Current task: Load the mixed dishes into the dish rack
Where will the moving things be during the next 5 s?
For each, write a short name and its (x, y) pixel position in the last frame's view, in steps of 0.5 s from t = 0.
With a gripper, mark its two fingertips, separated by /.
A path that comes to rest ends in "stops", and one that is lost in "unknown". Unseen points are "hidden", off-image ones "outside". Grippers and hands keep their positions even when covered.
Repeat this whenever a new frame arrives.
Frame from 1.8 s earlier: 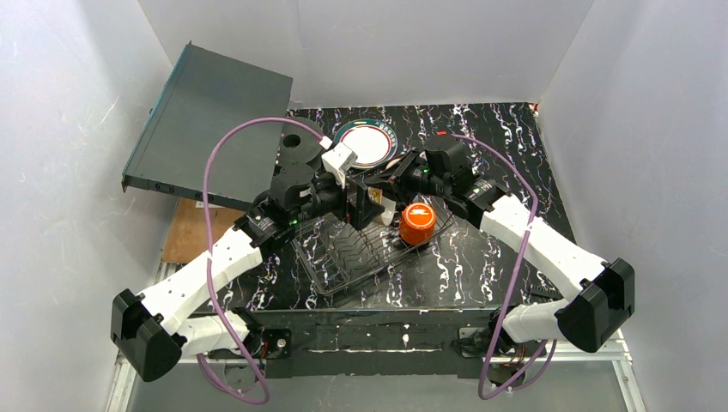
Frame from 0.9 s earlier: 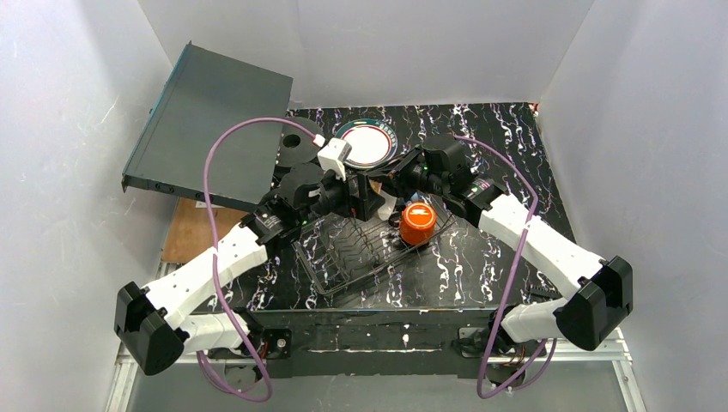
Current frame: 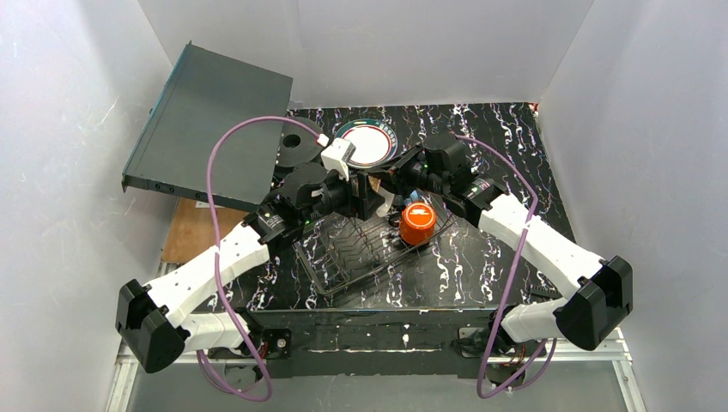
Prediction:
beige bowl with white interior: (379, 197) (370, 197) (365, 202) (368, 211) (380, 217) stops
robot's left gripper: (361, 188)/(381, 197) (353, 192)/(374, 200) (351, 196)/(371, 206) (371, 186)/(371, 186) (368, 190)/(368, 190) (309, 193)/(342, 205) (275, 221)/(309, 231) (272, 226)/(306, 237) (276, 227)/(309, 238) (282, 229)/(315, 239) (287, 228)/(319, 238)
robot's right gripper: (367, 171)/(368, 175) (365, 167)/(370, 180) (394, 171)/(410, 188) (453, 177)/(478, 191) (423, 195)/(450, 198) (374, 202)/(403, 199) (360, 205)/(378, 207) (370, 226)/(383, 220) (362, 224)/(374, 216) (360, 222)/(378, 213) (357, 198)/(381, 207)

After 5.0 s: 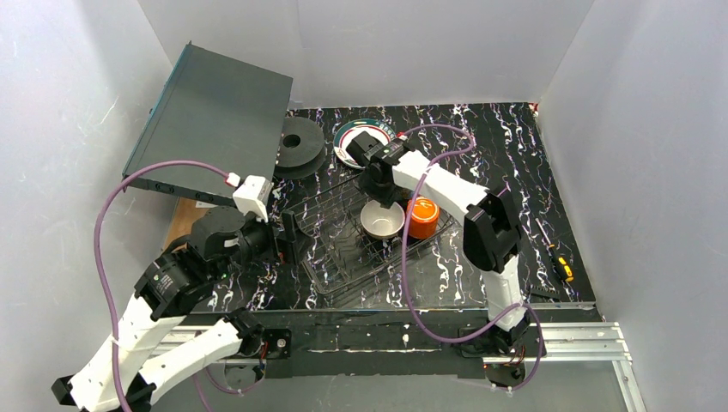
beige bowl with white interior: (382, 220) (380, 218) (380, 217) (380, 217) (383, 213) (380, 209) (369, 202) stops
robot's left gripper: (282, 228)/(314, 239) (281, 230)/(313, 240) (283, 231)/(315, 241) (286, 232)/(318, 242) (287, 233)/(319, 243) (308, 224)/(340, 231) (339, 202)/(369, 210) (351, 190)/(381, 202) (358, 190)/(379, 199) stops
robot's right gripper: (365, 193)/(383, 205) (367, 196)/(377, 205) (365, 198)/(379, 209) (366, 206)/(379, 214) (369, 205)/(373, 207) (366, 201)/(368, 203) (359, 184)/(360, 186) (364, 184)/(365, 186) (365, 179)/(367, 182) (367, 184)/(368, 187) (373, 183)/(375, 187)

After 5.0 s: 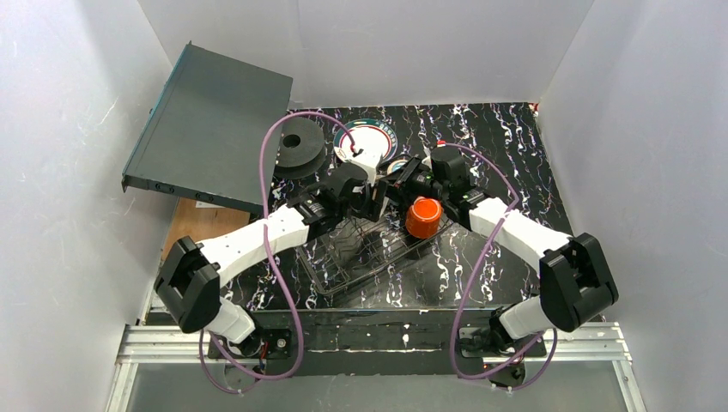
robot's left gripper: (359, 193)/(379, 202) (354, 194)/(355, 194) (353, 197)/(354, 198) (310, 192)/(335, 200) (295, 209)/(323, 218) (292, 212)/(321, 221) (303, 215)/(333, 222) (323, 216)/(354, 214) (347, 214)/(371, 196) (361, 213)/(381, 194) (365, 217)/(381, 203)
robot's right gripper: (373, 184)/(374, 186) (375, 183)/(383, 198) (376, 188)/(395, 197) (381, 239)/(393, 218) (384, 238)/(384, 218) (377, 231)/(376, 218) (372, 232)/(373, 229) (367, 225)/(368, 223) stops

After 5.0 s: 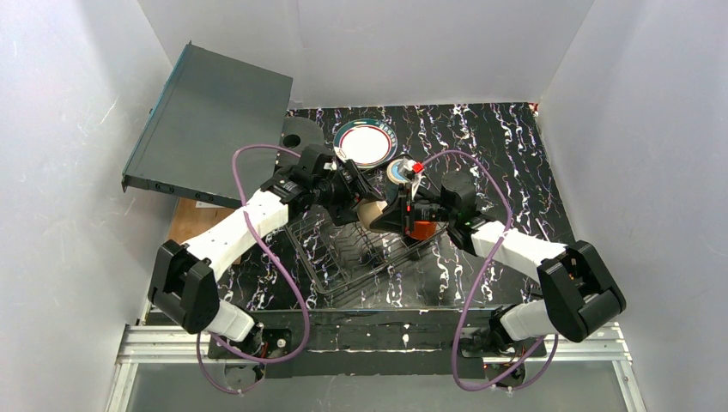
robot's left gripper: (364, 216)/(382, 201) (365, 216)/(381, 203) (364, 215)/(381, 203) (361, 218)/(379, 208) (365, 210)/(387, 208) (362, 199)/(383, 208) (367, 194)/(383, 210) (368, 197)/(385, 214) (373, 209)/(397, 230) (366, 194)/(397, 213) (309, 197)/(345, 211)
robot's right gripper: (370, 223)/(370, 221) (371, 226)/(371, 223) (371, 225)/(371, 222) (370, 225)/(373, 215) (394, 210)/(416, 192) (437, 209)/(468, 201) (444, 209)/(477, 202) (446, 209)/(478, 202) (445, 211)/(478, 204) (445, 189)/(478, 190) (419, 133)/(448, 140)

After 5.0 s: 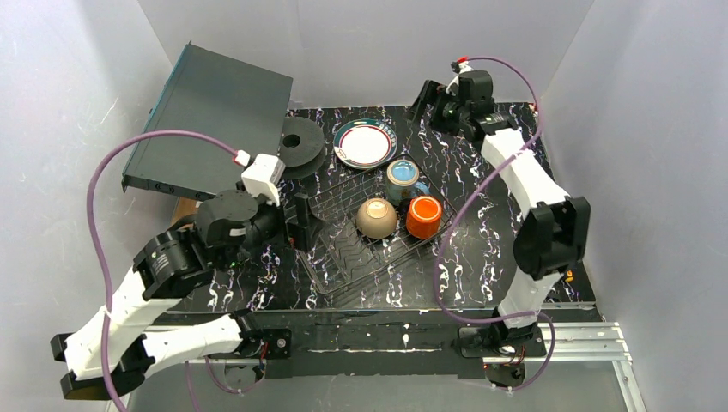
white plate with green and red rim: (365, 143) (365, 143) (365, 143) (365, 143) (364, 142) (412, 160) (459, 185) (464, 201) (464, 202) (462, 201) (459, 198)
white plate with red pattern: (365, 146) (365, 146) (365, 146) (365, 146) (364, 145) (411, 162) (458, 188) (463, 205) stops
robot's left gripper: (291, 209)/(326, 222) (296, 211)/(331, 226) (298, 207)/(333, 224) (301, 209)/(336, 224) (303, 215)/(338, 227) (317, 223)/(350, 234) (322, 224)/(355, 236) (323, 229)/(355, 242) (324, 231)/(355, 243) (327, 231)/(358, 243) (330, 232)/(361, 244)
robot's right gripper: (404, 116)/(429, 124) (399, 120)/(420, 131) (394, 140)/(409, 152) (391, 141)/(398, 149) (393, 147)/(394, 149) (464, 177)/(465, 179) (480, 212)/(483, 217) (490, 211)/(501, 225) (491, 210)/(499, 222) (489, 209)/(495, 218) (484, 207)/(490, 216)

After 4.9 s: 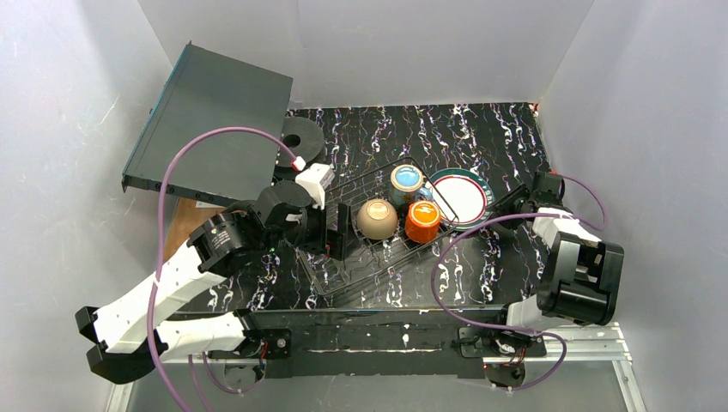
white plate with green and red rim: (460, 199) (458, 196) (455, 191) (455, 188) (460, 185) (460, 172) (448, 146) (420, 139) (388, 150) (380, 157) (366, 165)
robot's left gripper: (329, 231)/(360, 244) (330, 232)/(361, 244) (330, 232)/(361, 245) (330, 232)/(361, 245) (330, 232)/(361, 245) (330, 232)/(360, 245) (331, 232)/(361, 244) (333, 225)/(365, 236) (335, 197)/(363, 193) (349, 176)/(366, 168) (356, 168)/(356, 168)
robot's right gripper: (486, 207)/(492, 216) (483, 205)/(489, 215) (479, 203)/(484, 211) (481, 204)/(481, 204) (486, 198)/(486, 199) (491, 192)/(491, 192) (493, 176)/(493, 176) (478, 152)/(478, 152) (435, 156)/(435, 156) (424, 162)/(424, 162) (418, 171)/(419, 171)

